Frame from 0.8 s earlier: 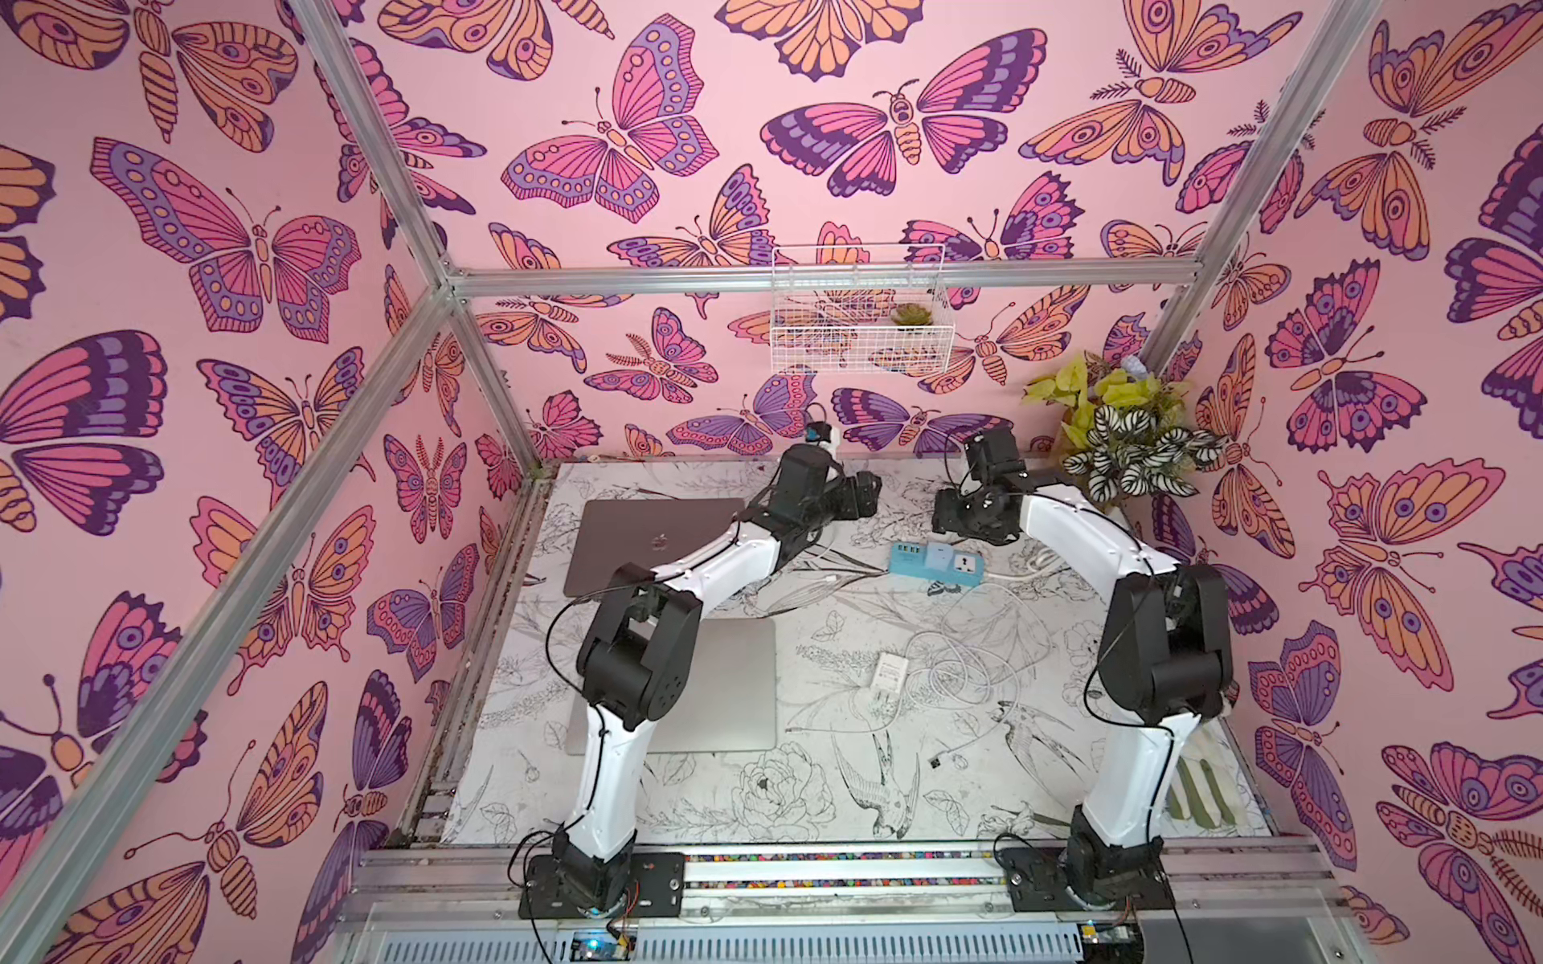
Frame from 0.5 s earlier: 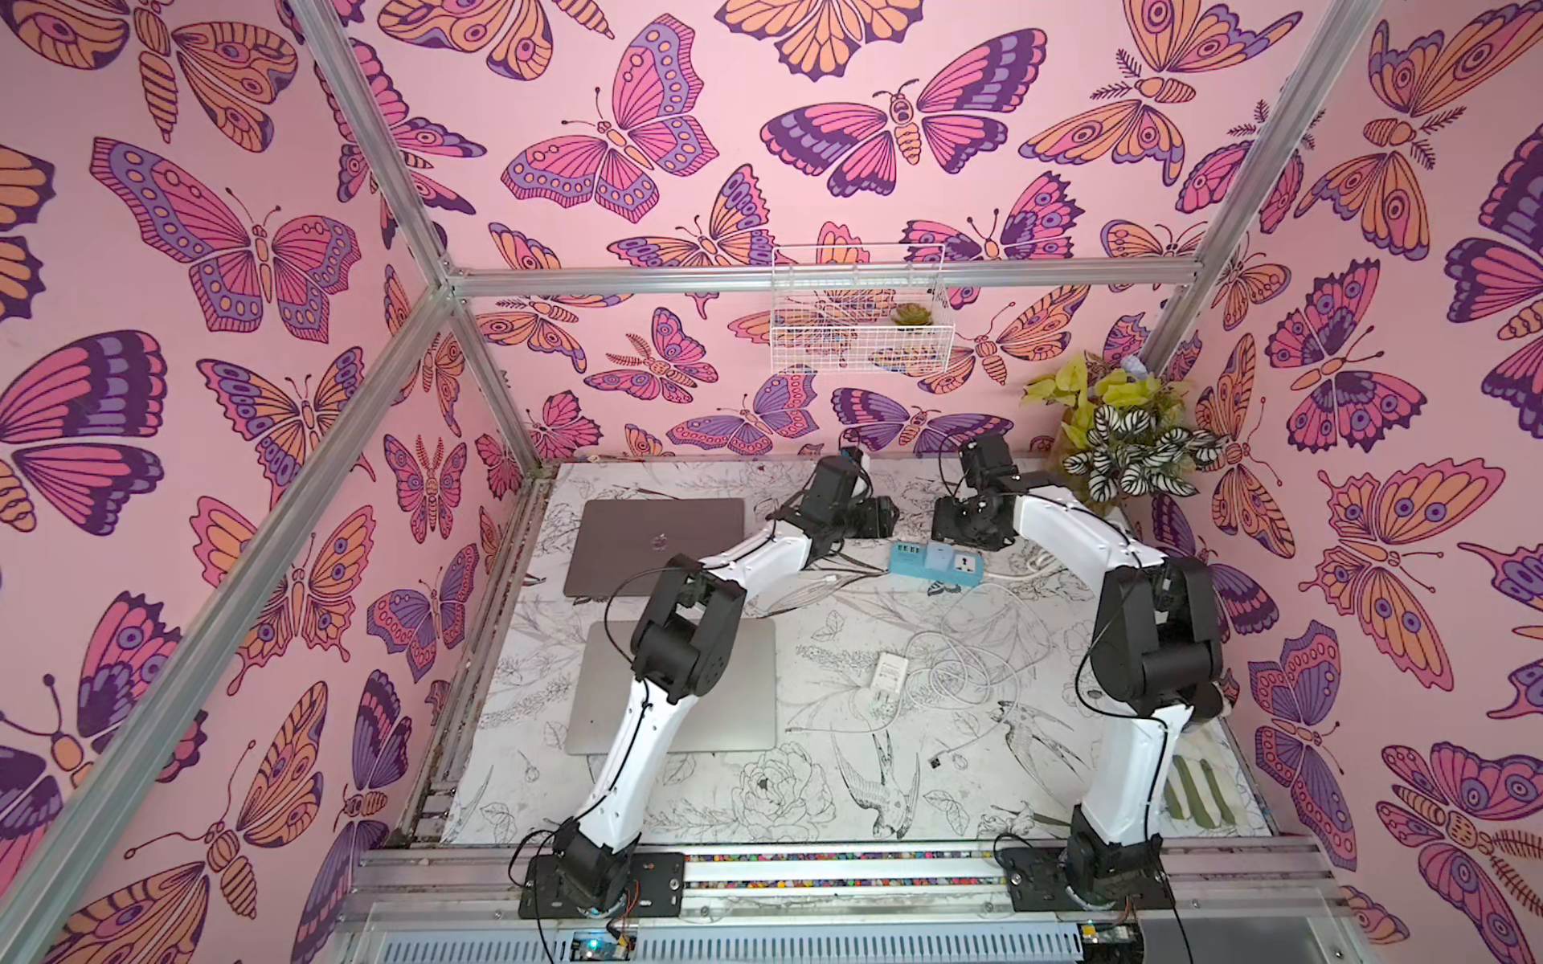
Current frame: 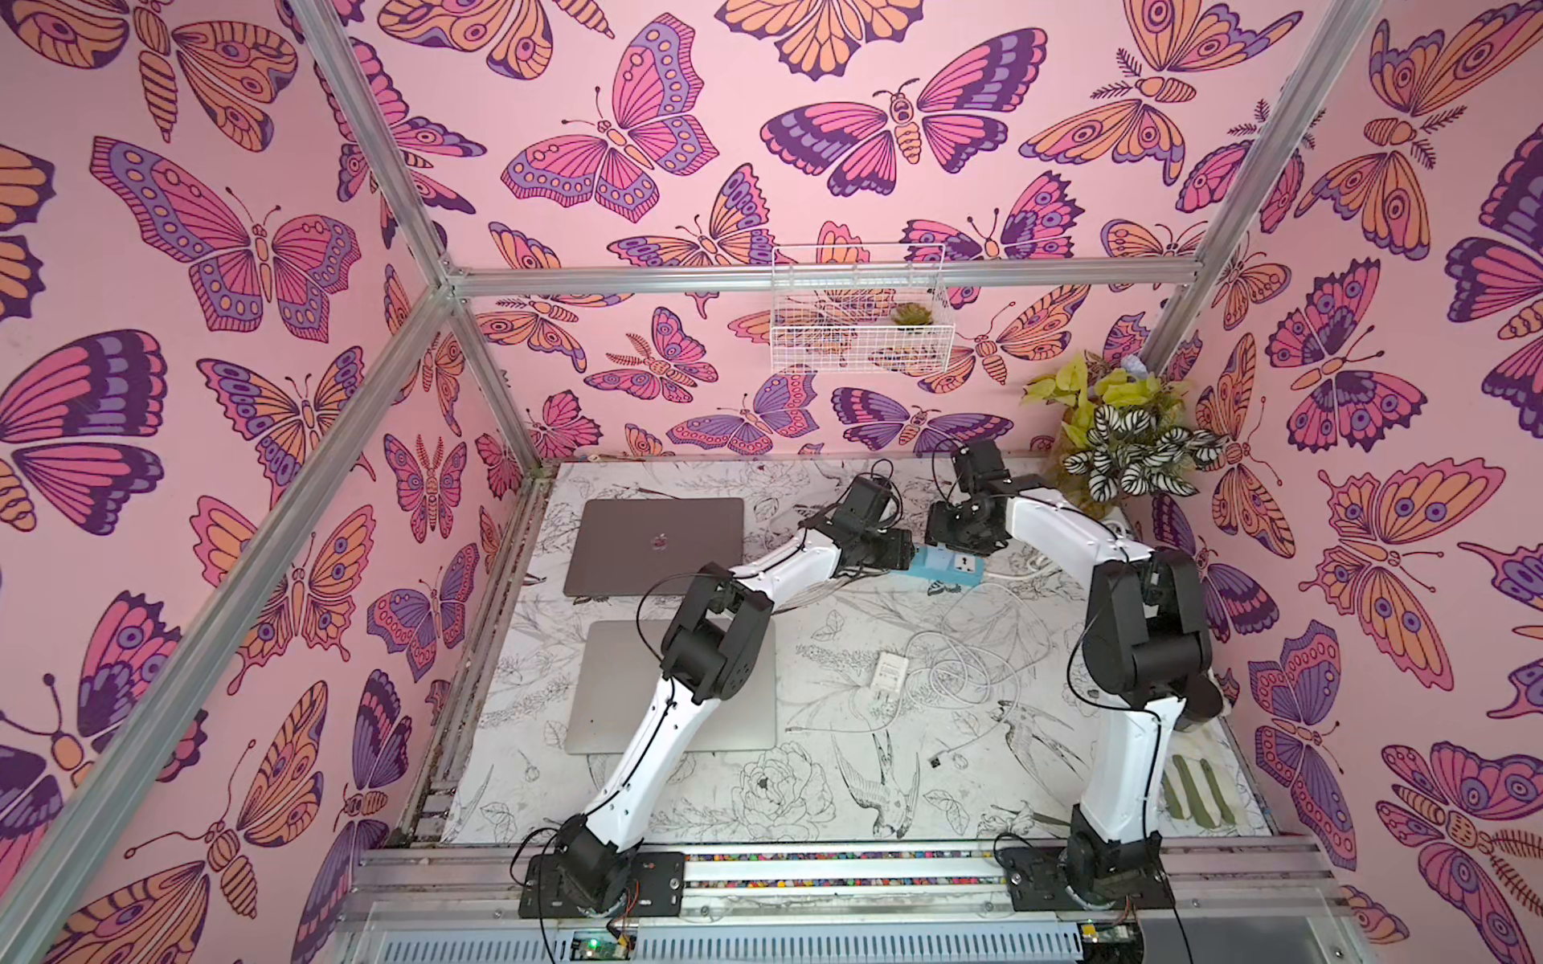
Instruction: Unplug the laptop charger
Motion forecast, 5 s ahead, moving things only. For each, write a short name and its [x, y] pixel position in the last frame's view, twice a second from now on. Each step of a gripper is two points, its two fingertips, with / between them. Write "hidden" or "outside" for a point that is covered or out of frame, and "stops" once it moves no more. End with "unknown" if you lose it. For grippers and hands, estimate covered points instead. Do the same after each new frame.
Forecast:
small pale blue laptop charger: [938, 554] hidden hidden hidden hidden [873, 554] [871, 568] stops
robot's left gripper: [884, 548]/[915, 551] [881, 551]/[912, 554] [885, 553]/[914, 556] [886, 553]/[916, 556] [858, 521]/[897, 526] [749, 570]/[792, 573] [732, 580]/[777, 582] [729, 585]/[775, 585] [637, 576]/[698, 563] [562, 642]/[628, 624] [571, 634]/[631, 620]
robot's right gripper: [926, 537]/[957, 544] [921, 553]/[947, 558] [923, 556]/[946, 559] [918, 540]/[941, 542] [927, 510]/[951, 513] [861, 534]/[883, 531] [856, 571]/[877, 567] [844, 570]/[873, 565] [875, 523]/[928, 509] [975, 576]/[1040, 573] [1005, 569]/[1068, 571]

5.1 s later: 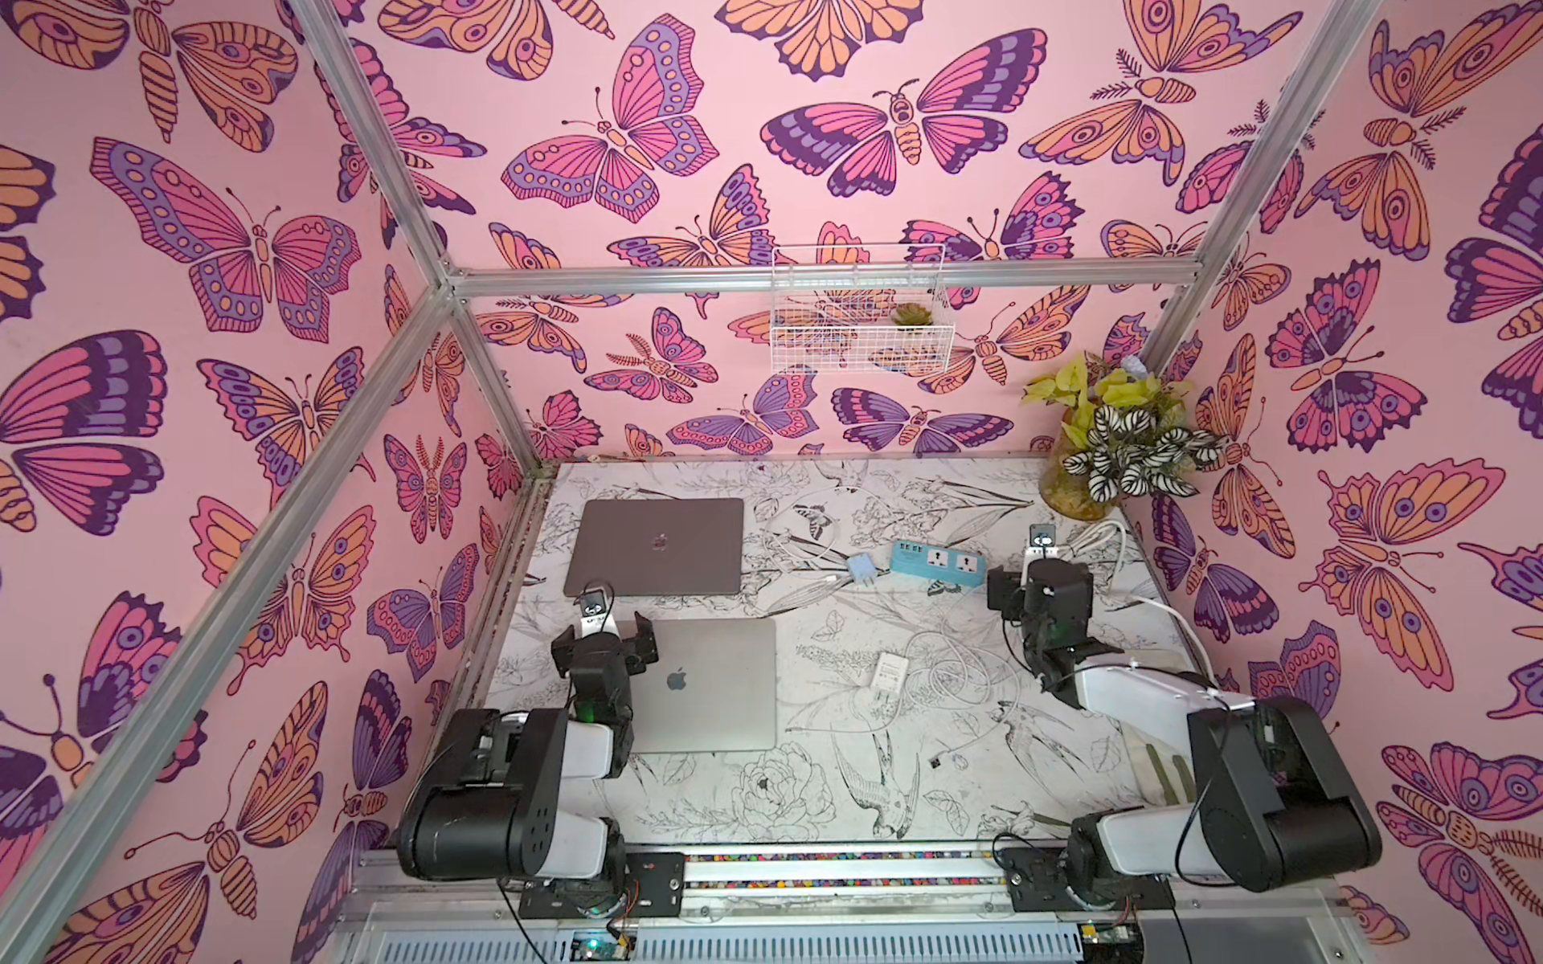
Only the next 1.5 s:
robot's left gripper: [573, 629]/[633, 616] [589, 575]/[648, 569] [592, 589]/[650, 583] [592, 589]/[650, 583]

